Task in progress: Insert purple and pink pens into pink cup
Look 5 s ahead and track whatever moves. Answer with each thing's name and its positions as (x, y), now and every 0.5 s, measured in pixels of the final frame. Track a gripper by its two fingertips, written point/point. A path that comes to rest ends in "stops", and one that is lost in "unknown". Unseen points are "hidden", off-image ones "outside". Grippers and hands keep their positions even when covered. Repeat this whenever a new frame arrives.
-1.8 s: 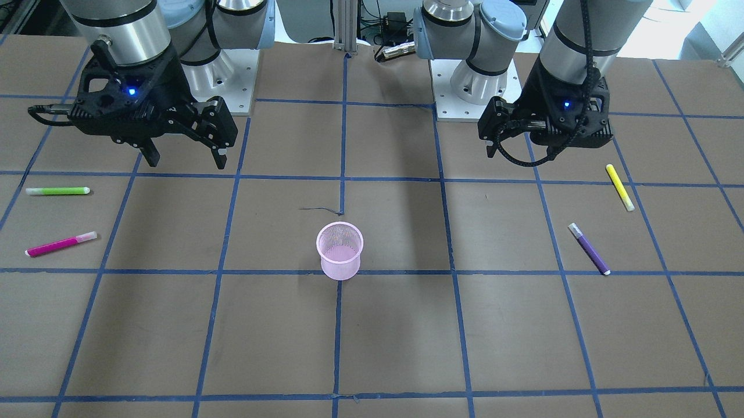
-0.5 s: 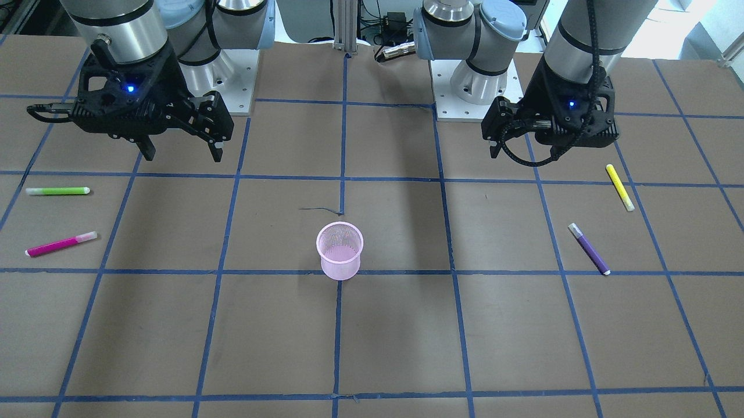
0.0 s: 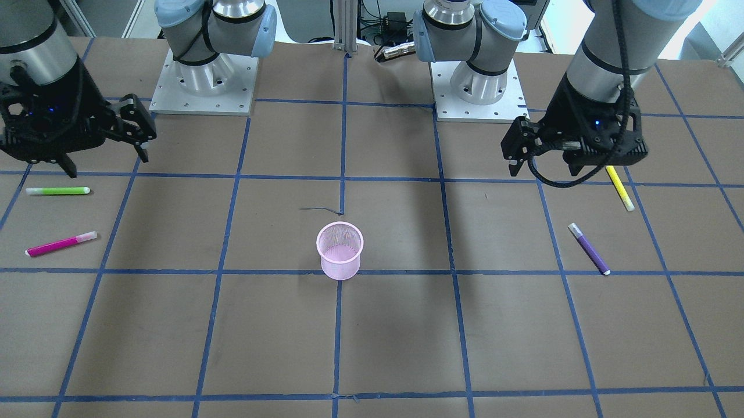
pink pen: (62, 244) (62, 244) (62, 244) (62, 244) (62, 244) (62, 244) (62, 244) (60, 241) (53, 238) (84, 238) (148, 240)
robot's left gripper: (568, 172)/(513, 172) (625, 186)/(575, 194) (660, 209)/(619, 223) (645, 227)/(612, 242) (645, 247)/(616, 264) (633, 256)/(607, 276) (623, 259)/(598, 279) (618, 261)/(595, 278) (613, 262)/(594, 277) (600, 266)/(595, 270) (608, 268)/(603, 272)
robot's right gripper: (144, 159)/(78, 173) (72, 173)/(15, 201) (19, 184)/outside (8, 210)/outside (31, 223)/(25, 258) (43, 228)/(39, 260) (45, 235)/(43, 256) (44, 241)/(43, 251) (32, 241)/(31, 247) (47, 247)/(45, 254) (119, 249)/(116, 256)

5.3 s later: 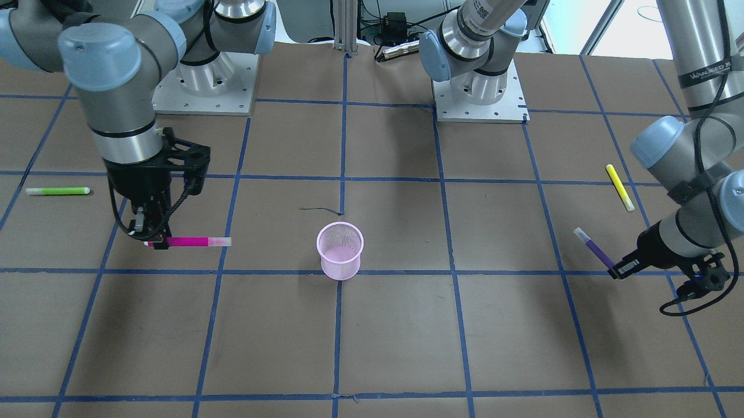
pink pen: (188, 242) (259, 231) (281, 229) (298, 228) (316, 228) (323, 234) (330, 241) (335, 247) stops
purple pen: (598, 252) (608, 254) (609, 254) (609, 254) (609, 254) (611, 257) (612, 260) (608, 264) (579, 274) (524, 273) (464, 263)
robot's left gripper: (616, 271)/(610, 275) (627, 273)/(622, 276) (629, 273)/(623, 276) (629, 273)/(623, 277) (628, 273)/(622, 277) (626, 273)/(620, 276) (628, 275)/(622, 278) (629, 285)/(623, 288) (606, 299)/(599, 302) (553, 295)/(544, 298) (464, 282)/(456, 286)
robot's right gripper: (165, 241)/(162, 248) (239, 227)/(237, 234) (275, 214)/(274, 221) (292, 211)/(291, 218) (298, 219)/(298, 226) (301, 226)/(301, 233) (306, 231)/(306, 238) (308, 221)/(307, 245) (259, 215)/(248, 241) (197, 181)/(163, 210) (190, 149)/(128, 171)

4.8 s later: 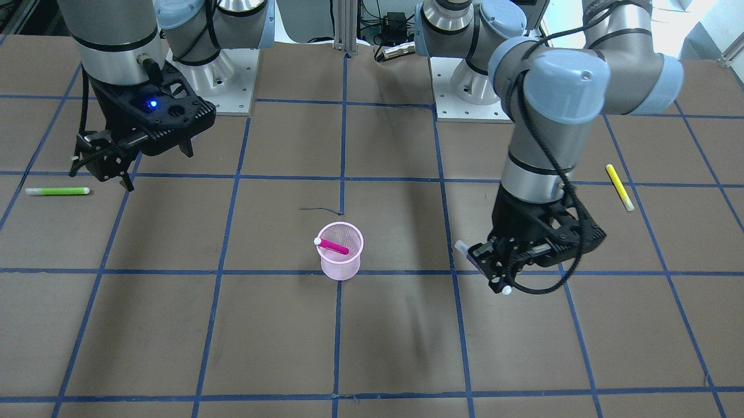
purple pen: (482, 267) (443, 259) (403, 250) (363, 242) (357, 244) (352, 246) (349, 247) stops
robot's left gripper: (505, 287)/(497, 290) (426, 273)/(418, 277) (395, 262)/(386, 265) (378, 260)/(370, 263) (368, 265)/(359, 268) (360, 260)/(351, 263) (358, 257)/(350, 259) (368, 251)/(338, 260) (384, 248)/(337, 261) (464, 261)/(416, 275) (535, 233)/(484, 247)
robot's right gripper: (186, 158)/(135, 187) (193, 147)/(125, 153) (204, 153)/(141, 145) (207, 162)/(144, 155) stops

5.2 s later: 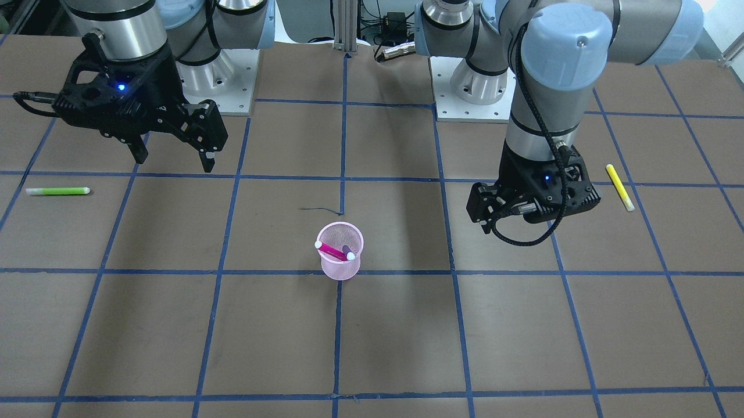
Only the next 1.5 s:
robot's left gripper: (538, 216)/(486, 229) (524, 178)/(472, 188) (528, 152)/(475, 156) (544, 147)/(491, 148)
robot's right gripper: (208, 167)/(147, 160) (211, 163)/(151, 155) (219, 152)/(159, 145) (219, 152)/(159, 145)

